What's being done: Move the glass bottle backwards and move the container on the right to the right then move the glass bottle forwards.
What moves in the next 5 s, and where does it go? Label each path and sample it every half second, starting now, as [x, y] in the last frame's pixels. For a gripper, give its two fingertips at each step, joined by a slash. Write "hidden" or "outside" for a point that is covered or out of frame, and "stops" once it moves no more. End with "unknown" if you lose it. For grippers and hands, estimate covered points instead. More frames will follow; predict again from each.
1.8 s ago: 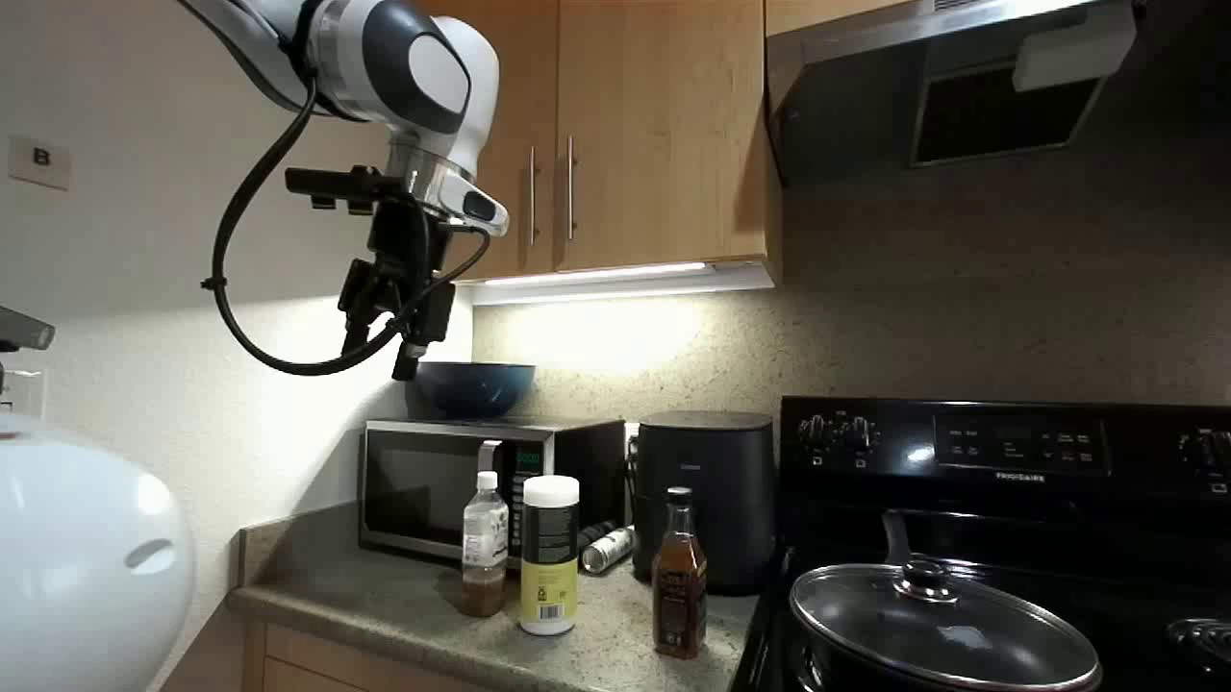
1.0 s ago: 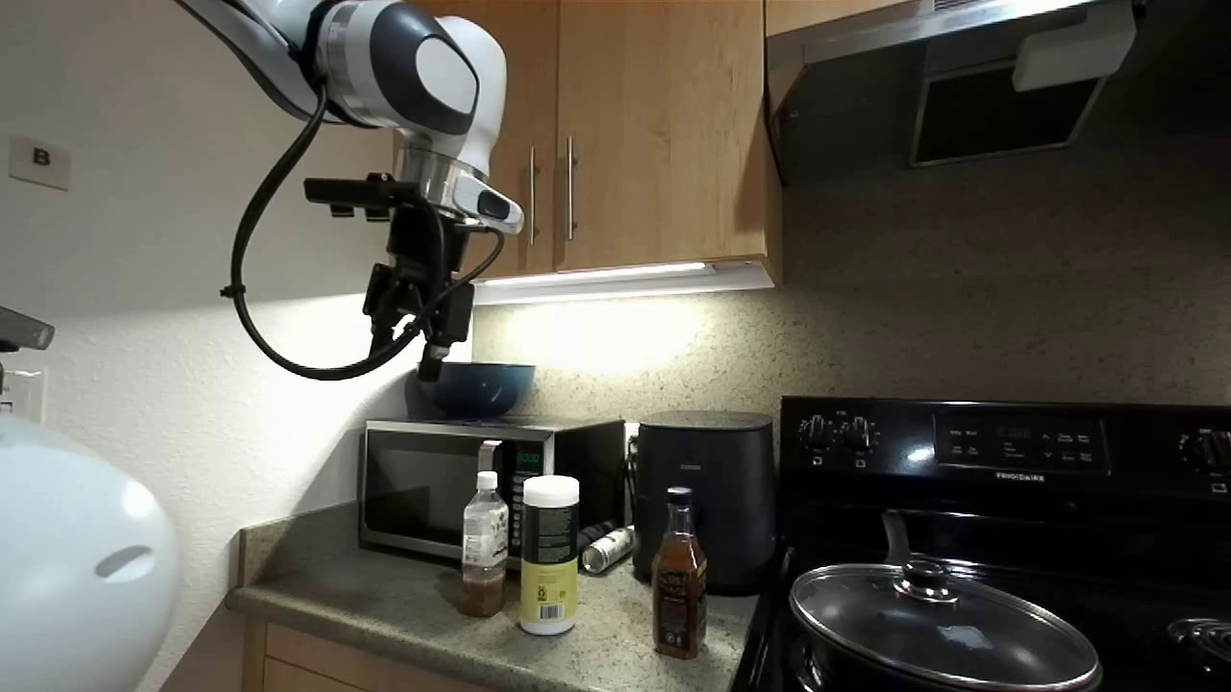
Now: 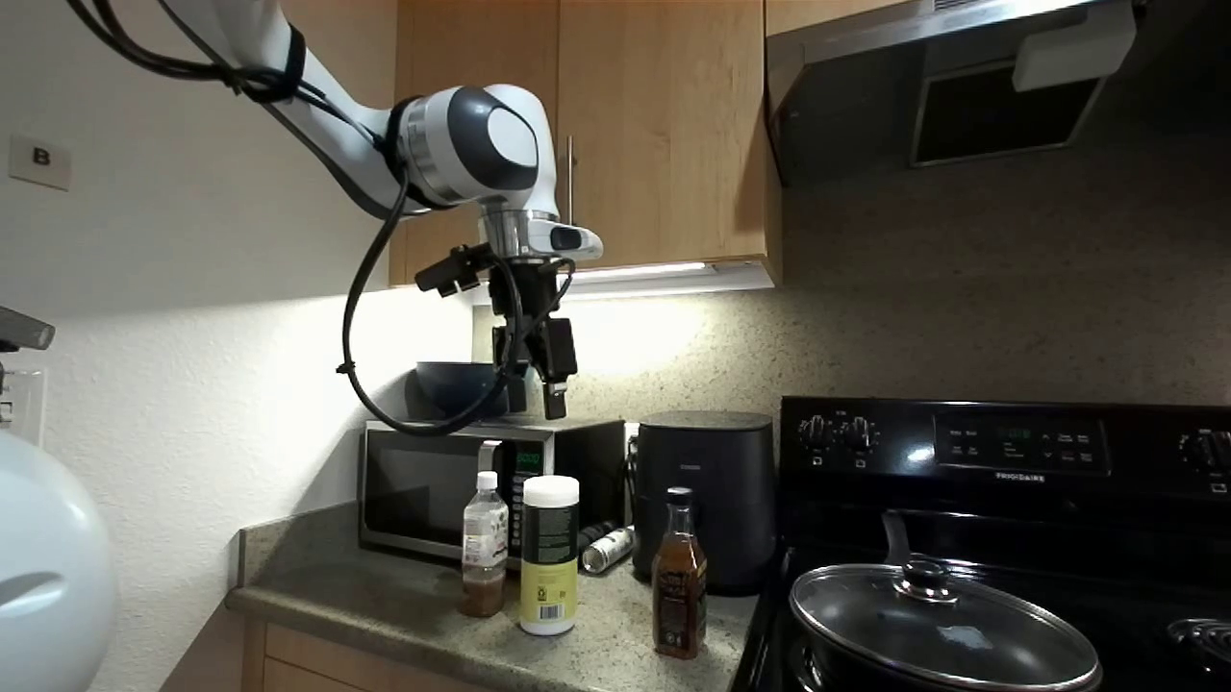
gripper: [556, 419]/[521, 414] [574, 437]/[540, 429] [629, 469]/[594, 458] [638, 474]/[603, 462] [693, 513]/[645, 504] [696, 517]/[644, 509] [701, 514]/[645, 508] [703, 503]/[646, 497] [687, 522]/[654, 518] [678, 527]/[666, 525] [693, 524]/[652, 519]

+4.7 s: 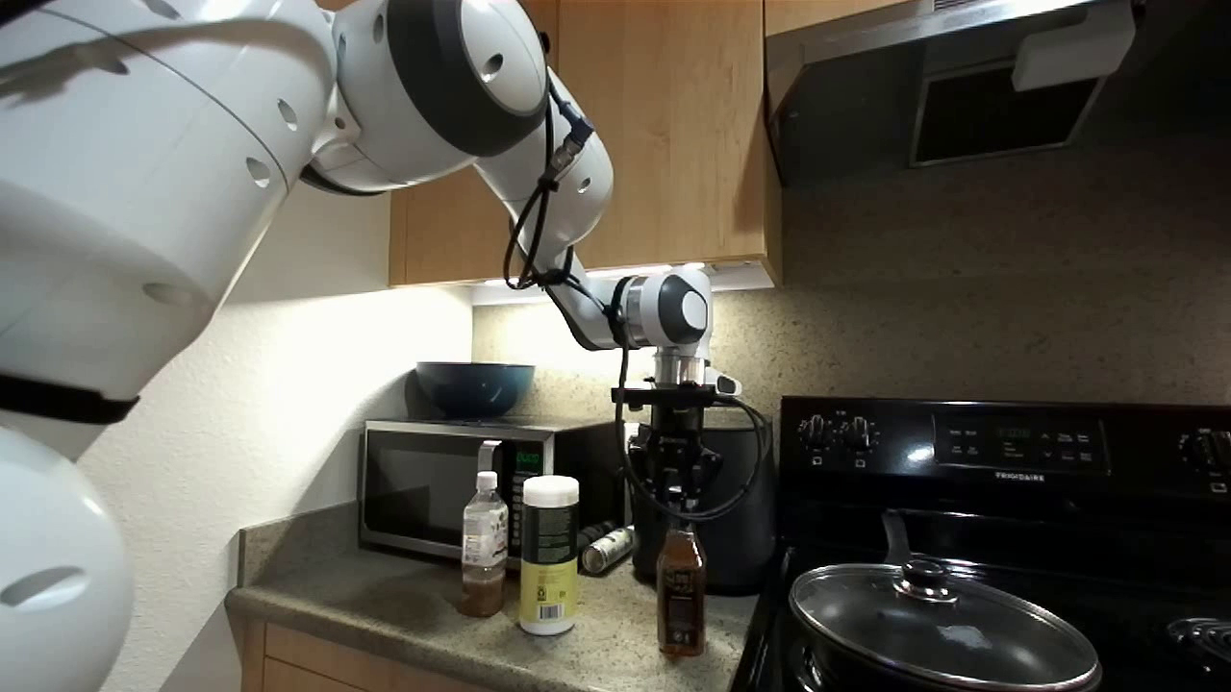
glass bottle of amber liquid: [681, 582] [682, 582] [683, 581] [683, 581] [683, 581] [673, 572] [635, 540] [617, 522] [613, 530] [612, 540] [615, 543]
gripper: [684, 527]/[661, 524] [698, 522]/[649, 515] [707, 514]/[649, 507] [707, 519]/[657, 514] [698, 525]/[671, 522] [691, 520]/[666, 517] [642, 487]/[620, 485] [623, 474]/[602, 472] [622, 483]/[601, 481] [620, 494]/[599, 493] [620, 497]/[600, 496]

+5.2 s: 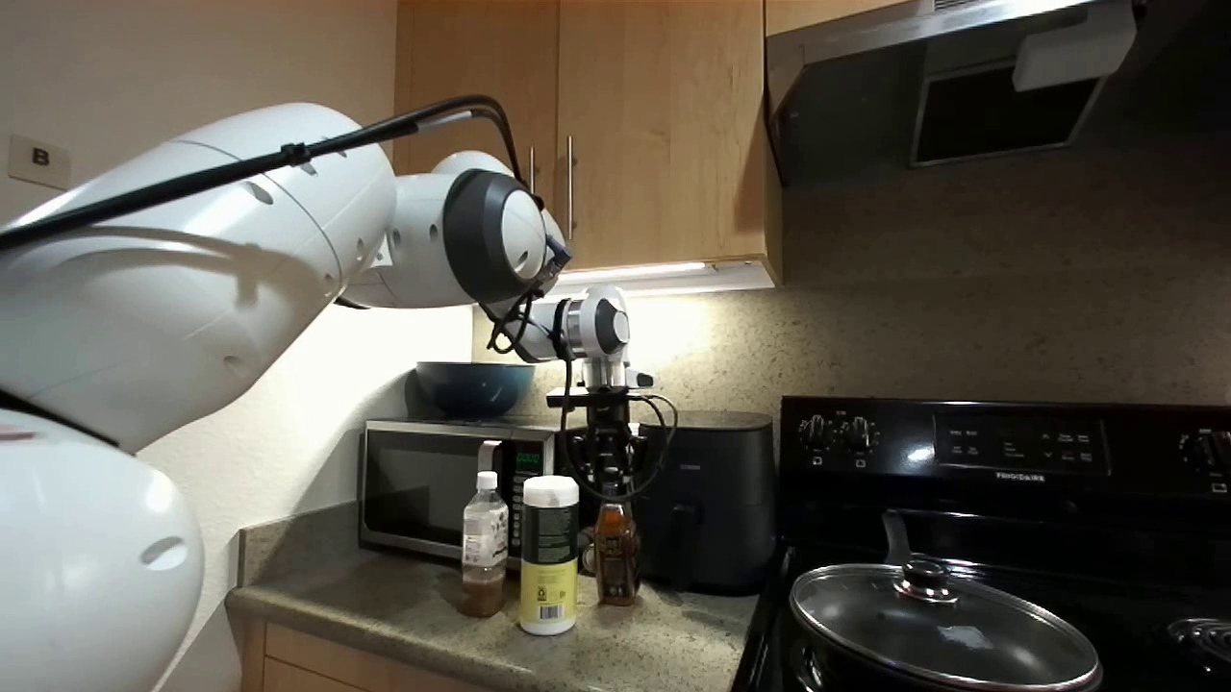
gripper: [623, 498]/[602, 498] [641, 477]/[602, 476] [649, 447]/[607, 452] [633, 411]/[593, 417] [628, 410]/[588, 416] [593, 432]/[551, 436] [586, 438]/[542, 442] [573, 452]/[527, 457] [564, 473]/[518, 476] [567, 479]/[521, 482] [574, 487]/[528, 489]

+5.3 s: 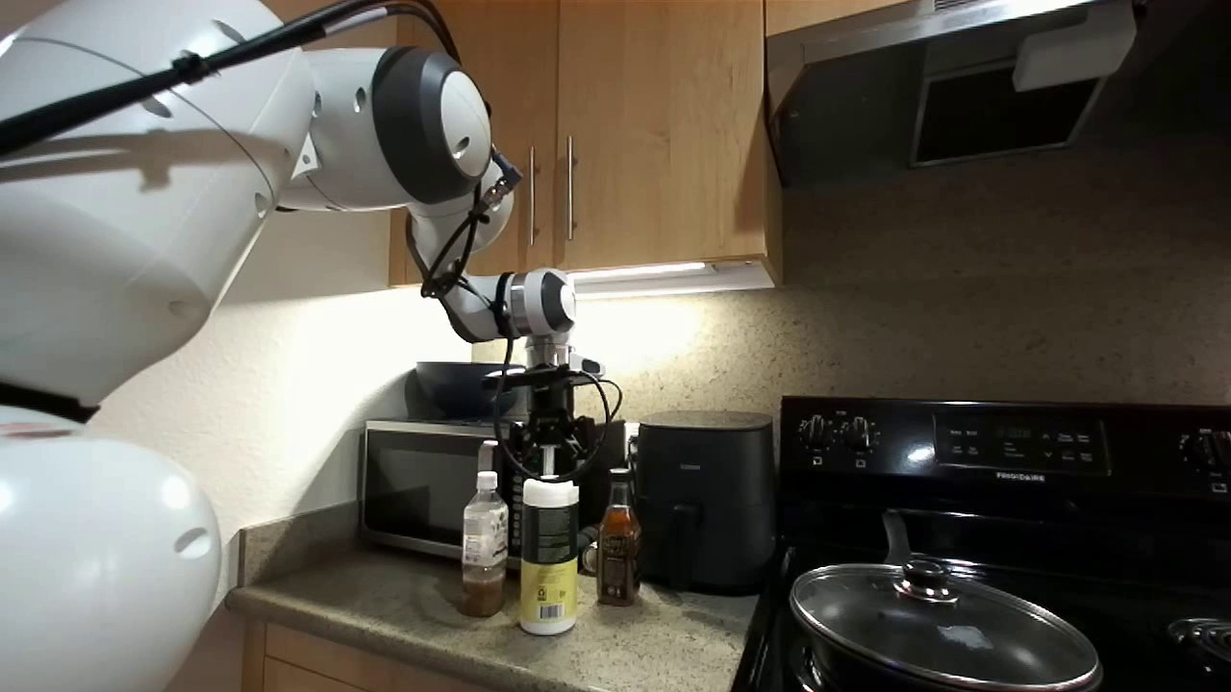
yellow and white wipes container: [550, 556] [553, 556] [566, 559] [595, 564] [600, 569] [606, 569] [612, 569] stops
gripper: [577, 486]/[531, 488] [580, 487]/[536, 488] [591, 488]/[549, 490] [614, 491]/[578, 493] [620, 495]/[586, 495] [633, 495]/[600, 493] [665, 483]/[635, 477] [661, 483]/[628, 477] [643, 489]/[597, 485] [644, 503]/[590, 498] [646, 508]/[591, 502]

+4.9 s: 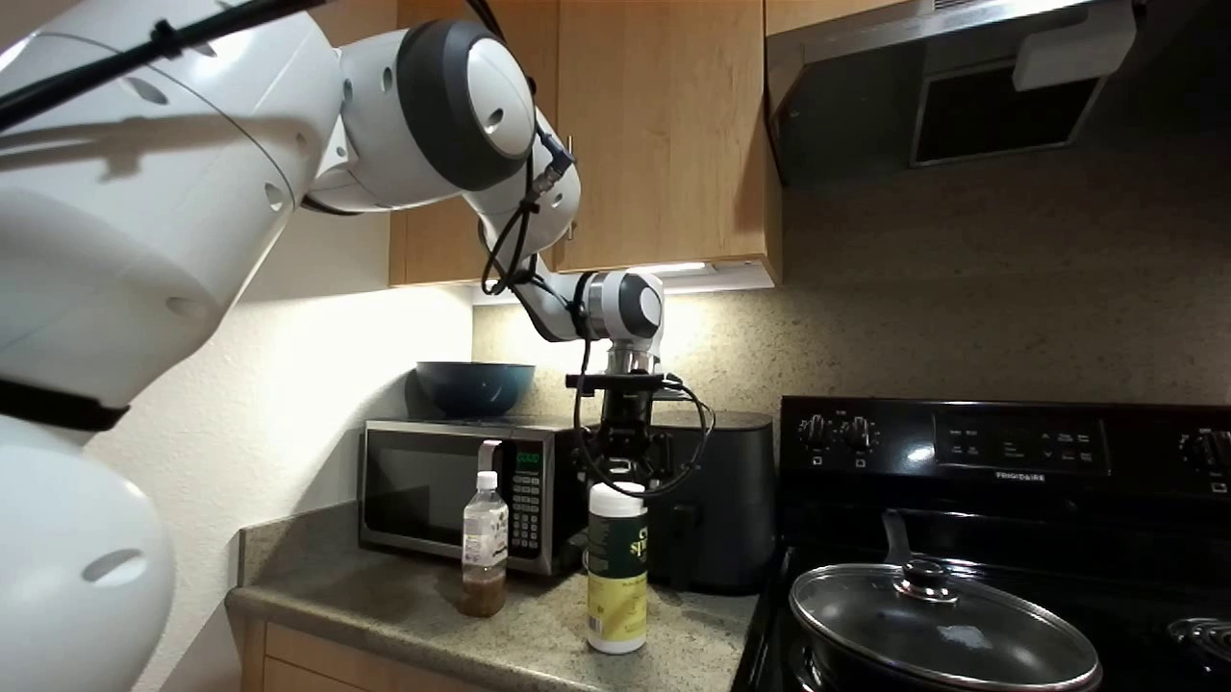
yellow and white wipes container: [617, 569] [626, 567] [671, 567] [685, 577] [665, 579] stops
gripper: [647, 508]/[591, 502] [651, 509]/[599, 504] [687, 507]/[638, 503] [701, 514]/[653, 509] [680, 516]/[634, 509] [676, 516]/[629, 508] [674, 516]/[629, 509] [672, 461]/[635, 459] [631, 435]/[596, 438] [596, 462]/[549, 463] [597, 467]/[550, 468]

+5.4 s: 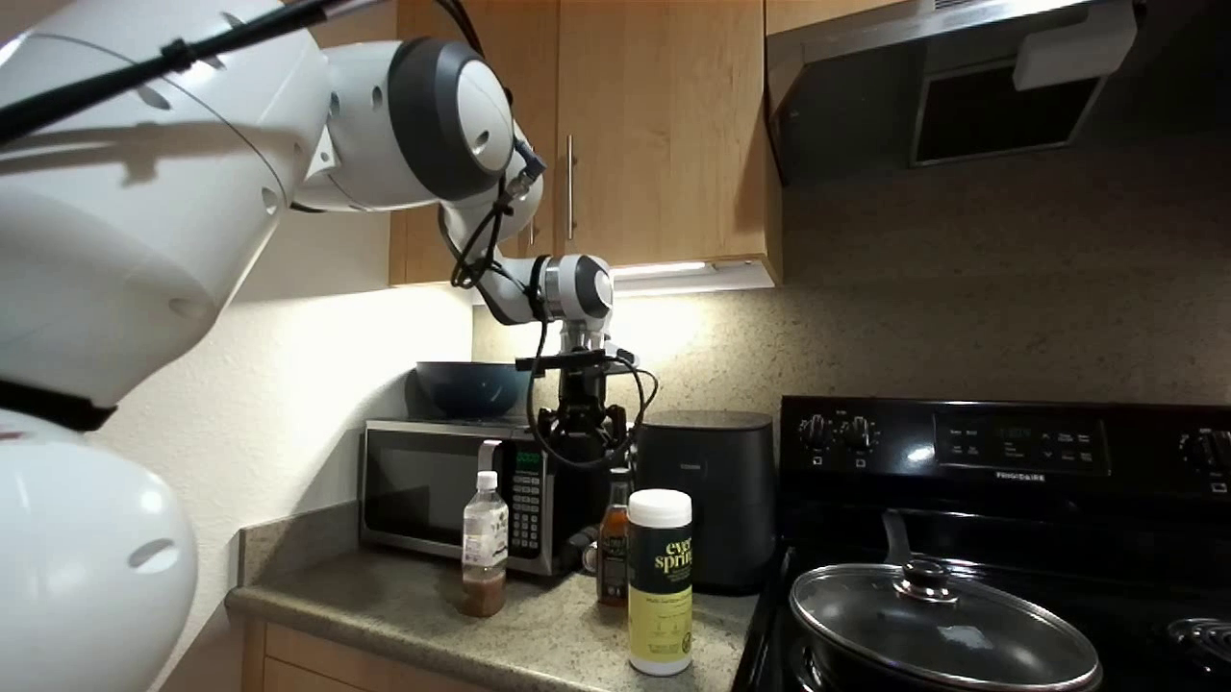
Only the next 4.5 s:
gripper: [604, 476]/[556, 476] [619, 484]/[572, 483] [621, 489]/[574, 488] [630, 494]/[584, 492] [632, 485]/[593, 483] [620, 481]/[603, 480] [626, 480]/[599, 479] [642, 486]/[597, 484] [641, 490]/[606, 488] [636, 491]/[614, 490]

